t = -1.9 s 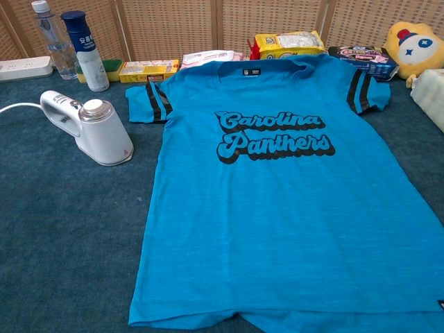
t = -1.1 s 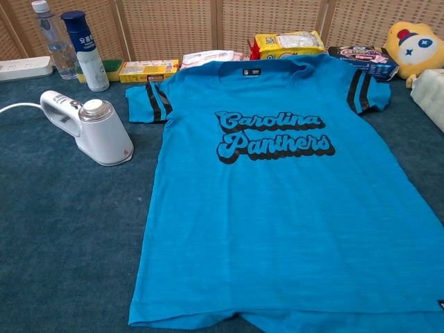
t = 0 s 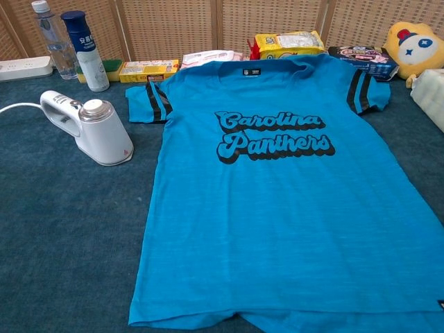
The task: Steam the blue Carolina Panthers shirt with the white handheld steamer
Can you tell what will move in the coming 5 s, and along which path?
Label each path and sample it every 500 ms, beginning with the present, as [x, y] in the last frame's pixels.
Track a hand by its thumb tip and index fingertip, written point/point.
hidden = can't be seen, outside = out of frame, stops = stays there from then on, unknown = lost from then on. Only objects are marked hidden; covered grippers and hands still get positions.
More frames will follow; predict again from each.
right robot hand: outside [443, 255]/[436, 217] [443, 259]/[432, 221] [443, 266]/[416, 226] [434, 264]/[409, 233] [443, 276]/[423, 247] [430, 270]/[416, 257] [426, 252]/[419, 248] [423, 240]/[416, 236] [424, 231]/[417, 228] [430, 225]/[422, 222]

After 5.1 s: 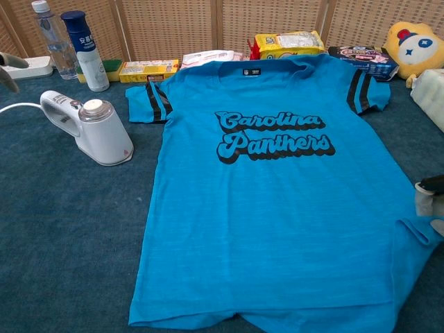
blue Carolina Panthers shirt: [279, 194] [280, 193] [282, 192] [282, 192] [284, 192] [287, 192] stops
white handheld steamer: [92, 128] [92, 128] [93, 123] [94, 127] [94, 127] [94, 127] [106, 127] [85, 132] [81, 124] [127, 118] [187, 151]
left robot hand: [0, 118]/[17, 91] [47, 119]/[75, 92] [67, 117]/[90, 90] [55, 108]/[83, 81] [66, 116]/[98, 77] [79, 123]/[118, 78] [90, 128]/[104, 104] [71, 133]/[93, 112] [67, 127]/[87, 101] [110, 119]/[128, 92] [169, 149]/[189, 125]
right robot hand: [432, 223]/[424, 221] [440, 219]/[432, 216] [443, 215]/[437, 212] [443, 213]/[440, 210] [443, 211]/[443, 208] [443, 208]/[443, 205] outside outside outside outside outside

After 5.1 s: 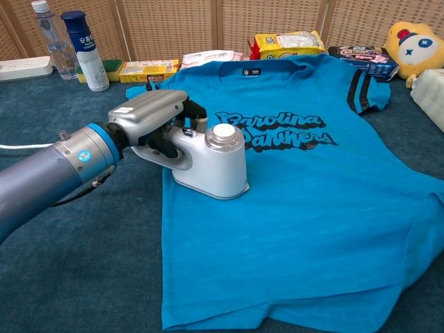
white handheld steamer: [198, 158] [231, 172] [211, 166] [208, 169] [238, 191] [238, 197] [219, 182] [208, 163] [209, 174] [208, 192] [220, 200]
left robot hand: [180, 155]/[201, 132] [213, 167]/[235, 144] [194, 162]/[214, 139] [191, 162]/[211, 141] [220, 181]/[243, 159] [218, 184]/[242, 163] [195, 170]/[215, 149] [185, 156]/[200, 135] [184, 170]/[202, 147] [181, 184]/[200, 160] [194, 187]/[212, 165]

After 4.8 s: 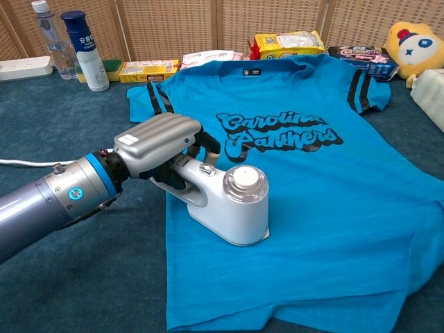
white handheld steamer: [216, 198] [226, 203] [205, 166] [219, 171] [230, 193] [207, 182] [232, 201] [216, 193] [211, 193] [223, 207] [226, 200]
left robot hand: [190, 187]/[209, 164] [199, 187]/[217, 166] [182, 159]/[194, 137] [194, 164]/[206, 140] [203, 177]/[219, 155] [183, 170]/[198, 149] [205, 184]/[222, 163] [190, 178]/[207, 157] [185, 178]/[201, 159] [196, 188]/[214, 168] [201, 183]/[218, 162]

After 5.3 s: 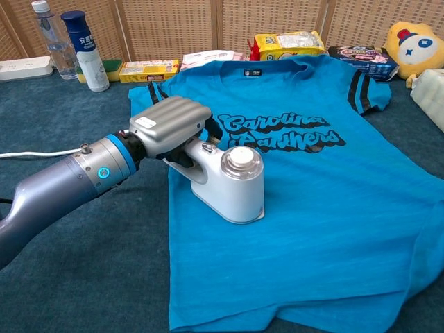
white handheld steamer: [219, 178] [217, 156] [225, 157] [216, 154] [139, 128] [97, 127] [103, 132] [104, 133] [102, 132] [99, 132] [96, 131]
left robot hand: [197, 165]/[212, 145] [196, 146]/[209, 127] [203, 148]/[217, 127] [193, 146]/[207, 124] [117, 124]/[129, 100] [77, 124]/[88, 102] [84, 131]/[95, 109] [87, 135]/[102, 111] [85, 135]/[103, 99] [81, 134]/[104, 83] [78, 131]/[110, 76]

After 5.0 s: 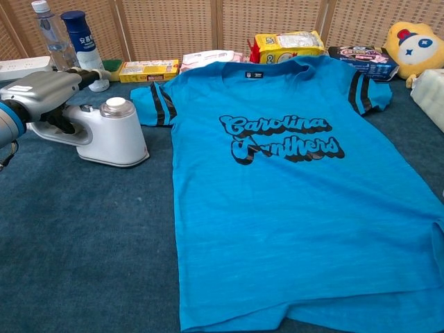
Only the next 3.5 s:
left robot hand: [78, 131]/[110, 76] [78, 132]/[110, 77] [82, 138]/[114, 80] [80, 140]/[109, 83] [78, 143]/[106, 82] [63, 148]/[92, 75] outside outside

